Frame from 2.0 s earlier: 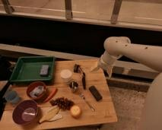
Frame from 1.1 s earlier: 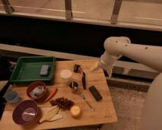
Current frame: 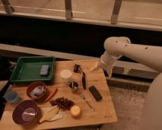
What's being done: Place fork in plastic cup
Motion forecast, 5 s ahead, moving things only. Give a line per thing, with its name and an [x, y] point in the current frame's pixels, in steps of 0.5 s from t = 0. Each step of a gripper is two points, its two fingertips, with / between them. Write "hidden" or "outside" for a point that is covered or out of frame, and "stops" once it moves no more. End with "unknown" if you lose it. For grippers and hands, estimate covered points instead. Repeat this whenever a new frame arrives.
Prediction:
robot's right gripper: [93, 72]/[110, 76] [85, 75]/[103, 76] [75, 81]/[92, 78] [73, 84]/[90, 79] [74, 86]/[91, 81] [74, 87]/[91, 82] [73, 88]/[90, 82] [74, 91]/[89, 85] [74, 93]/[89, 89] [74, 96]/[89, 92] [73, 96]/[88, 93]

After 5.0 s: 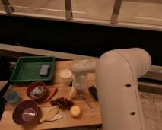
metal fork: [87, 102] [87, 102] [87, 102] [88, 101] [87, 96] [87, 90] [86, 85] [82, 79] [73, 73] [62, 71] [58, 71]
robot's right gripper: [73, 96]/[88, 93] [73, 96]/[88, 93] [78, 95]/[84, 94] [79, 94]/[83, 93] [82, 90]/[86, 89] [83, 86]/[88, 85] [83, 80]/[88, 80] [80, 71]/[85, 70] [69, 64]/[74, 63] [58, 63]/[61, 61] [55, 64]/[59, 63]

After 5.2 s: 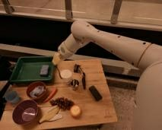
metal fork: [58, 71] [50, 73] [42, 76] [33, 79] [28, 81] [27, 83] [27, 84] [26, 85] [24, 86] [19, 84] [15, 87]
robot's right gripper: [55, 64]/[58, 63] [48, 66]/[52, 64] [39, 68]/[43, 66] [28, 71]/[32, 69] [23, 75]/[27, 71] [20, 77]/[24, 74] [22, 78]/[25, 75] [20, 81]/[23, 78] [17, 80]/[21, 77] [12, 79]/[16, 76] [5, 82]/[9, 79]

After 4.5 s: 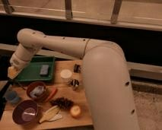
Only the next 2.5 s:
metal fork: [19, 84] [15, 87] [10, 90] [7, 92] [9, 94] [9, 94]
robot's right gripper: [12, 79]/[16, 76] [5, 82]/[9, 79] outside/[2, 81] outside/[1, 83] [1, 87]/[4, 84] [3, 90]/[7, 87]

